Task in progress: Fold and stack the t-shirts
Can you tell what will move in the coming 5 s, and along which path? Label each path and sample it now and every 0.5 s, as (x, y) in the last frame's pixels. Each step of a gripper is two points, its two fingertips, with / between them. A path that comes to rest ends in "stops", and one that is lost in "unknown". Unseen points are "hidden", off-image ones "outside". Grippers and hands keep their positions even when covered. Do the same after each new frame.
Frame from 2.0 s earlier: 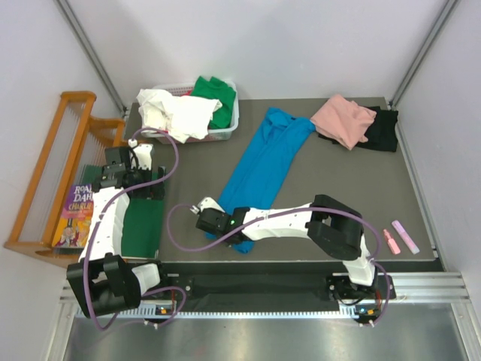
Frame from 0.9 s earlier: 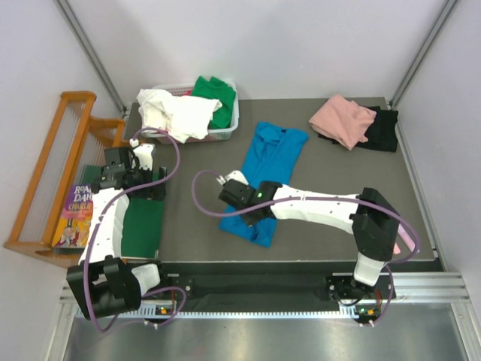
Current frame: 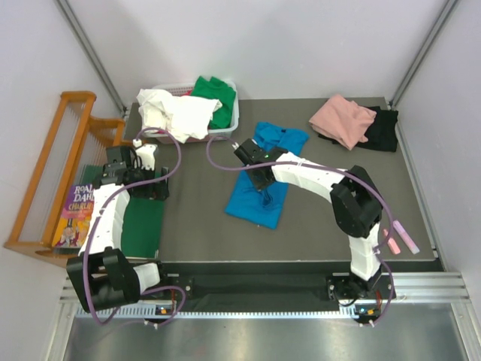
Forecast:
robot's right gripper: (264, 185)/(264, 185) (265, 184)/(265, 183) (264, 175)/(265, 174) (266, 170)/(288, 161) (270, 156)/(296, 152) (230, 182)/(247, 186) (231, 159)/(244, 167) (234, 159)/(246, 169) (245, 150)/(256, 162) (258, 168)/(268, 180) (262, 167)/(271, 180)

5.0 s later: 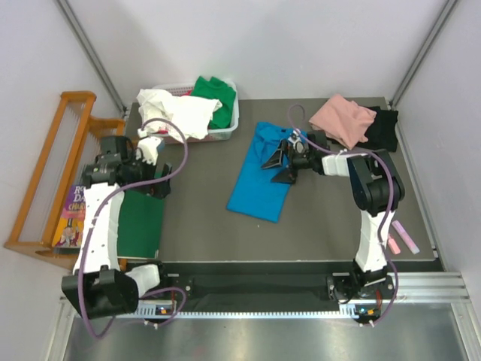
blue t-shirt: (266, 173) (266, 173) (266, 173) (266, 173) (266, 173) (266, 173) (266, 173) (264, 177) (262, 182) stops
robot's left gripper: (147, 183)/(171, 191) (199, 190)/(216, 202) (219, 193)/(234, 204) (222, 201)/(238, 209) (227, 203)/(242, 211) (227, 204)/(243, 212) (230, 207)/(236, 209) (231, 211)/(231, 211) (227, 220)/(227, 220) (222, 223)/(222, 223) (226, 201)/(226, 201)
robot's right gripper: (262, 167)/(271, 180) (279, 196)/(293, 205) (272, 214)/(287, 223) (264, 214)/(273, 220) (266, 216)/(272, 220) (267, 217)/(272, 220) (267, 218)/(271, 220) (269, 220)/(270, 220) (273, 226)/(273, 226) (273, 242)/(273, 242) (271, 227)/(271, 227)

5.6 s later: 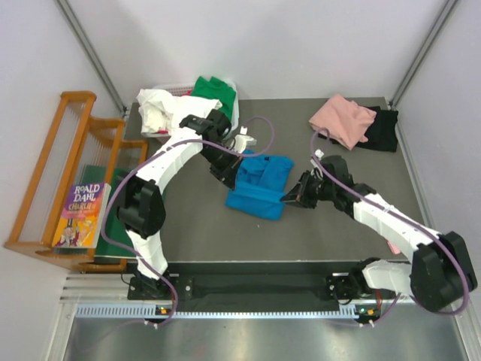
blue t-shirt: (260, 186) (257, 179) (257, 179) (257, 178) (258, 175) (259, 172) stops
robot's left gripper: (234, 190)/(234, 190) (231, 165)/(231, 165) (234, 161)/(234, 161) (238, 160)/(238, 160) (240, 150)/(244, 152) (229, 150)/(245, 157) (220, 128)/(236, 142) (181, 154)/(204, 169) (179, 163)/(201, 178) (176, 165)/(199, 180) (171, 169)/(195, 184)
robot's right gripper: (282, 200)/(282, 200) (274, 181)/(274, 181) (279, 177)/(279, 177) (278, 172)/(278, 172) (281, 160)/(281, 160) (277, 149)/(287, 163) (284, 138)/(298, 151) (243, 146)/(251, 159) (247, 134)/(252, 149) (249, 141)/(254, 156) (263, 144)/(268, 158)

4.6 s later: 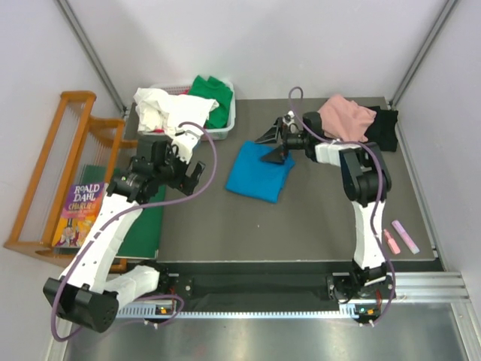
robot's right gripper: (254, 143)/(259, 159) (265, 151)/(271, 166) (260, 137)/(266, 153) (247, 168)/(256, 182) (244, 167)/(253, 182) (237, 179)/(247, 193) (226, 141)/(234, 154) (230, 165)/(238, 179) (224, 155)/(233, 169) (231, 151)/(238, 167) (285, 145)/(292, 161)

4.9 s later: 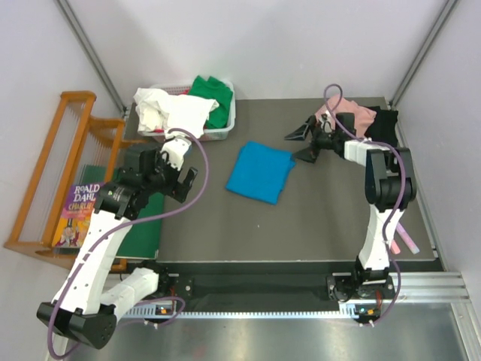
blue t-shirt: (259, 172) (259, 172) (259, 172) (257, 173) (245, 178) (239, 180) (263, 153) (295, 118) (333, 105) (360, 97) (358, 95)
robot's left gripper: (166, 170)/(191, 186) (166, 170)/(191, 186) (166, 171)/(191, 186) (166, 172)/(191, 187) (165, 171)/(190, 187) (165, 172)/(189, 187) (165, 171)/(189, 187) (165, 178)/(189, 193) (167, 179)/(191, 194) stops
robot's right gripper: (283, 139)/(290, 156) (286, 155)/(296, 171) (287, 153)/(296, 168) (273, 155)/(281, 169) (261, 166)/(267, 175) (260, 177)/(260, 177) (255, 148)/(255, 148) (300, 102)/(300, 102) (344, 85)/(344, 85) (373, 93)/(373, 94) (372, 67)/(372, 67)

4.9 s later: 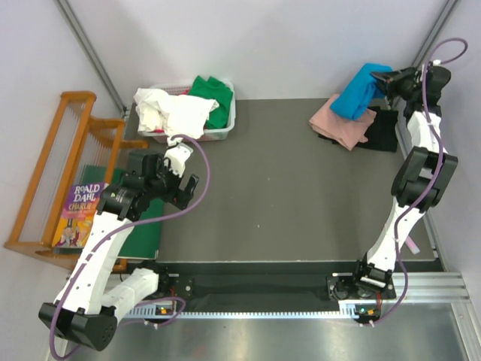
blue t-shirt: (359, 92) (355, 111) (359, 128) (362, 135) (367, 139) (366, 138) stops
robot's left gripper: (169, 179)/(193, 195) (170, 179)/(193, 195) (168, 178)/(192, 193) (167, 179)/(191, 195) (167, 180)/(191, 195) (167, 185)/(190, 200) (168, 188)/(191, 203) (168, 188)/(191, 203) (166, 188)/(190, 202) (161, 174)/(187, 185) (158, 169)/(183, 171)
robot's right gripper: (369, 75)/(369, 76) (365, 100)/(365, 100) (377, 115)/(379, 121) (364, 124)/(372, 141) (384, 66)/(396, 91) (334, 126)/(342, 147) (332, 114)/(334, 134) (341, 86)/(336, 105) (343, 101)/(341, 119) (333, 75)/(338, 90) (330, 127)/(354, 129)

